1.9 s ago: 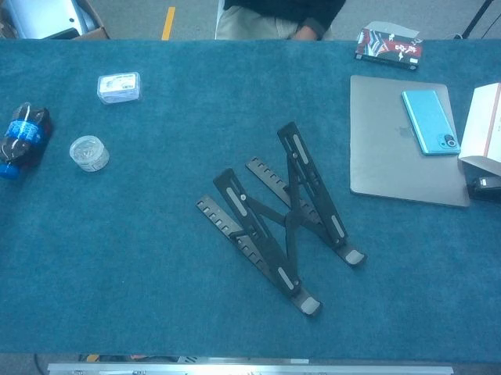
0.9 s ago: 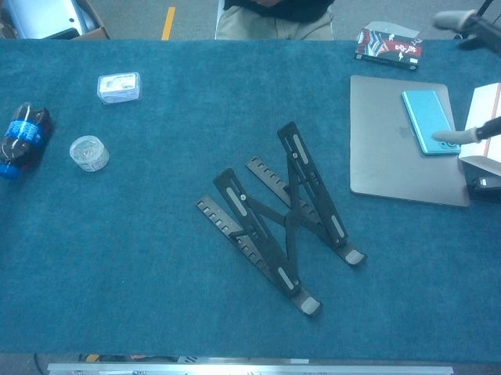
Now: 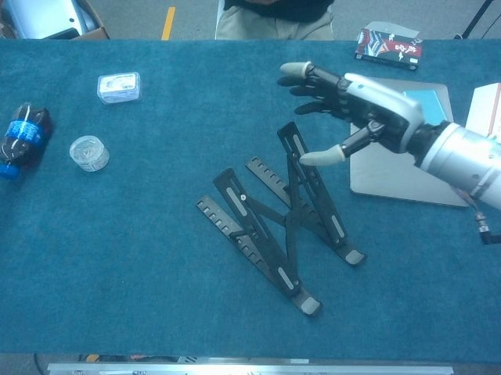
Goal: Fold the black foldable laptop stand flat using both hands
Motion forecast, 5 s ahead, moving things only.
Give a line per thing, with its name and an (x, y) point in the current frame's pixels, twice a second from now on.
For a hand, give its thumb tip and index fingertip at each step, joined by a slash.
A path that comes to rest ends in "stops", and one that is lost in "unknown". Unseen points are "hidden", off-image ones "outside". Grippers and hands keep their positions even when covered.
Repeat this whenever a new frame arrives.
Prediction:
black foldable laptop stand: (282, 222) (282, 222) (287, 223) (296, 228) (304, 235) (307, 237) stops
right robot hand: (300, 160)/(280, 68) (285, 169)/(263, 88) (298, 175)/(271, 97) (336, 199)/(298, 112) (358, 228)/(314, 138) (367, 241)/(321, 145) (370, 247)/(327, 147) (373, 254)/(331, 153) (375, 258)/(331, 156) (362, 247)/(321, 146) (363, 261)/(324, 166)

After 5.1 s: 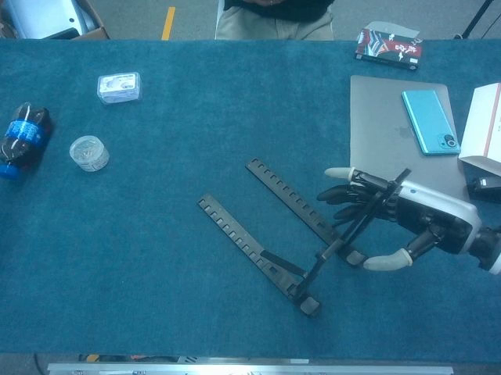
black foldable laptop stand: (308, 240) (311, 242) (312, 242) (312, 242) (312, 242) (312, 242) (312, 242) (312, 242) (310, 241) (301, 234) (291, 225)
left robot hand: outside outside outside (20, 197)/(53, 148) (45, 222)/(81, 175) (73, 258)/(116, 210) (82, 288)/(135, 245) (83, 299)/(140, 260) (80, 296)/(137, 257) (73, 292)/(131, 250) (72, 288)/(130, 243)
right robot hand: (364, 265)/(325, 172) (375, 261)/(337, 173) (371, 251)/(334, 156) (372, 217)/(333, 102) (385, 191)/(348, 65) (392, 187)/(356, 59) (391, 193)/(354, 68) (387, 206)/(347, 84) (365, 224)/(328, 130) (326, 195)/(313, 172) (299, 150)/(304, 139)

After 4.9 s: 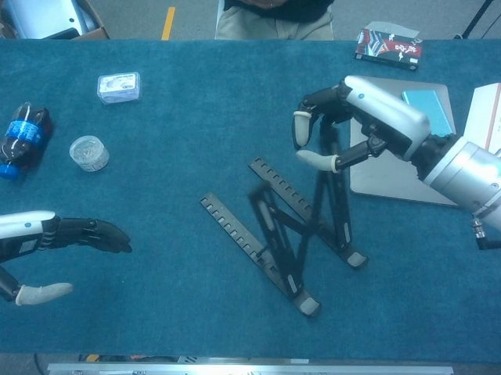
left robot hand: (73, 288)/(130, 243) (70, 291)/(129, 245) (112, 270)/(171, 230) (151, 235)/(196, 200) (173, 227)/(214, 199) (188, 218)/(226, 195) (200, 208)/(236, 189) (219, 203)/(249, 192) (234, 202)/(253, 198) (238, 209)/(256, 206) (235, 217)/(256, 214)
right robot hand: (297, 154)/(301, 145) (307, 134)/(313, 112) (337, 123)/(333, 85) (343, 146)/(319, 70) (328, 170)/(301, 100) (332, 192)/(300, 119) (342, 204)/(306, 126) (346, 200)/(310, 123) (345, 194)/(312, 118) (346, 192)/(313, 115) (345, 188)/(313, 111)

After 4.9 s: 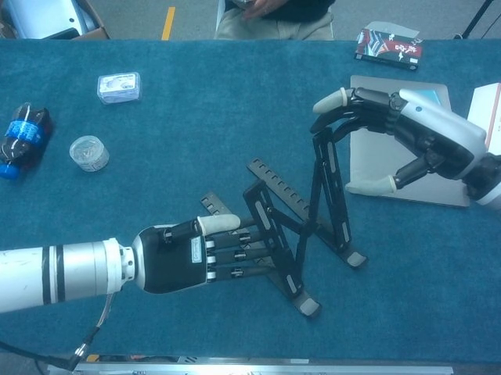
black foldable laptop stand: (290, 224) (286, 223) (278, 228) stops
left robot hand: (240, 221)/(261, 220) (215, 198)/(239, 192) (182, 167)/(209, 151) (165, 170)/(193, 129) (151, 187)/(184, 134) (134, 198)/(176, 146) (124, 211)/(174, 159) (139, 227)/(191, 178) (169, 237)/(221, 192) (190, 238)/(244, 198) (205, 231)/(256, 188)
right robot hand: (345, 187)/(314, 111) (344, 191)/(310, 113) (346, 181)/(314, 101) (351, 175)/(320, 93) (357, 176)/(325, 97) (362, 181)/(324, 96) (365, 185)/(320, 93) (369, 189)/(316, 112) (374, 192)/(319, 121) (377, 191)/(325, 119) (354, 202)/(293, 153)

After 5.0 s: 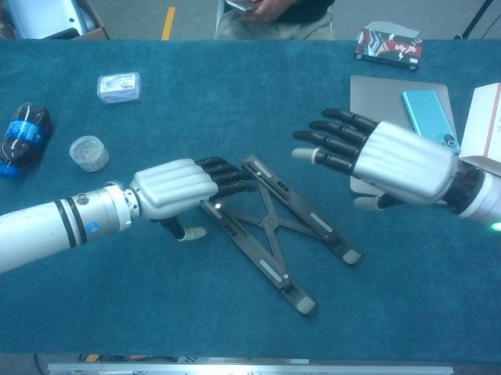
black foldable laptop stand: (275, 230) (275, 230) (275, 230) (274, 230) (271, 231) (259, 234) (253, 235) (249, 235) (245, 231) stops
left robot hand: (205, 231)/(256, 188) (204, 227)/(250, 183) (207, 235)/(251, 191) (208, 235)/(251, 191) (208, 235)/(249, 189) (205, 235)/(245, 187) (206, 236)/(243, 187) (209, 238)/(241, 186) (206, 232)/(237, 180) (185, 207)/(224, 155) (141, 156)/(172, 94)
right robot hand: (354, 202)/(293, 153) (341, 212)/(279, 172) (339, 213)/(278, 179) (327, 212)/(266, 179) (315, 212)/(253, 179) (303, 214)/(241, 181) (295, 216)/(233, 181) (288, 216)/(227, 178) (281, 213)/(222, 172) (283, 204)/(226, 151) (300, 191)/(240, 116)

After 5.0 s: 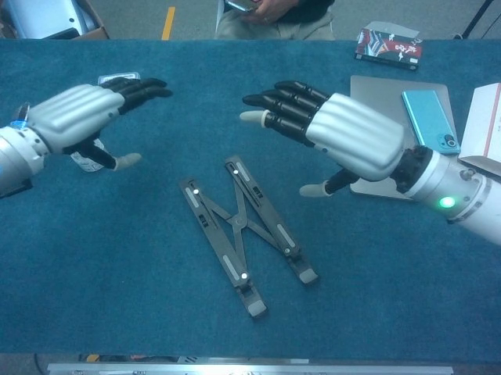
black foldable laptop stand: (244, 230) (244, 230) (244, 230) (244, 230) (243, 231) (239, 232) (236, 235) stops
left robot hand: (141, 156)/(172, 94) (101, 144)/(125, 76) (74, 135)/(92, 63) (66, 131)/(81, 57) (57, 125)/(69, 51) (55, 122)/(64, 44) (55, 122)/(63, 44) (55, 122)/(63, 44) (58, 123)/(67, 46) stops
right robot hand: (300, 191)/(240, 116) (306, 208)/(230, 160) (309, 217)/(223, 198) (301, 217)/(217, 224) (288, 223)/(205, 238) (284, 225)/(201, 242) (280, 229)/(196, 245) (277, 231)/(194, 246) (277, 231)/(194, 244) (274, 232)/(192, 241) (269, 233)/(191, 240)

